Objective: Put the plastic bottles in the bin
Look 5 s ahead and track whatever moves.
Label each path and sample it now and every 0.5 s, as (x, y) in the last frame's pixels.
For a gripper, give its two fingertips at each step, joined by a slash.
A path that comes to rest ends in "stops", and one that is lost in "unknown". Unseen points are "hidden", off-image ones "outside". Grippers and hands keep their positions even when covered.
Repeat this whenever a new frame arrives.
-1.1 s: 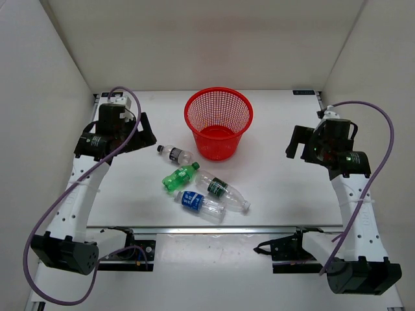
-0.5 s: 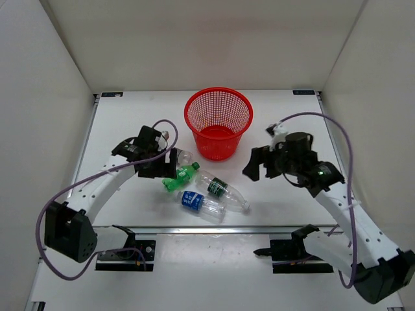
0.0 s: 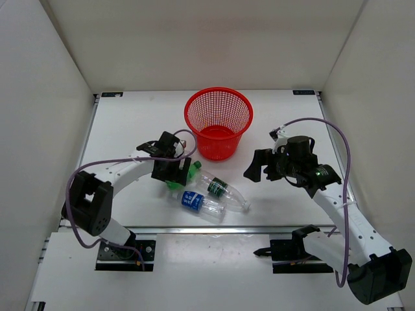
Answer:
green plastic bottle: (182, 176) (183, 171) (183, 165) (191, 133) (217, 95) (223, 136) (214, 137) stops
clear bottle with green label: (222, 190) (222, 190) (222, 190) (222, 190) (222, 190) (222, 190) (223, 189) (224, 184) (220, 152) (216, 102) (216, 109)
robot's left gripper: (165, 180)/(184, 184) (168, 181)/(184, 186) (168, 177)/(183, 182) (151, 129)/(170, 133) (204, 100)/(223, 105) (170, 99)/(193, 102) (117, 179)/(140, 171) (115, 174)/(139, 165) (119, 168)/(142, 160) (127, 170)/(149, 163) (139, 165)/(161, 162)
robot's right gripper: (245, 174)/(264, 170) (245, 172)/(264, 170) (248, 171)/(267, 169) (248, 172)/(267, 170) (251, 169)/(270, 168) (241, 177)/(260, 172) (227, 190)/(243, 178) (226, 199)/(239, 187) (223, 184)/(232, 174) (222, 111)/(231, 101) (218, 109)/(236, 94)

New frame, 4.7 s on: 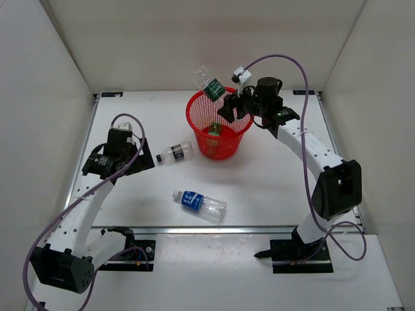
clear bottle with green label: (216, 93) (217, 119) (217, 132) stops
small clear bottle with black label: (175, 154) (175, 154) (175, 154) (175, 153) (170, 141) (170, 122) (211, 123) (234, 122) stops
clear bottle with blue label: (200, 203) (200, 203) (200, 203) (200, 203) (200, 203) (200, 203) (200, 203) (200, 203) (200, 203) (200, 201) (201, 175)
robot's left gripper: (130, 170)/(152, 163) (142, 160)/(163, 158) (155, 148)/(175, 149) (168, 135)/(184, 142) (167, 161)/(180, 166) (164, 120)/(178, 125) (214, 73)/(231, 79) (197, 87)/(219, 91) (110, 164)/(134, 156) (108, 171)/(132, 162) (110, 168)/(134, 160)
robot's right gripper: (219, 111)/(229, 101) (224, 106)/(244, 92) (262, 164)/(285, 162) (269, 166)/(291, 167) (272, 167)/(295, 168) (271, 167)/(295, 167) (271, 168)/(294, 168) (260, 171)/(282, 168) (219, 195)/(235, 181) (201, 210)/(212, 191) (200, 199)/(205, 190)

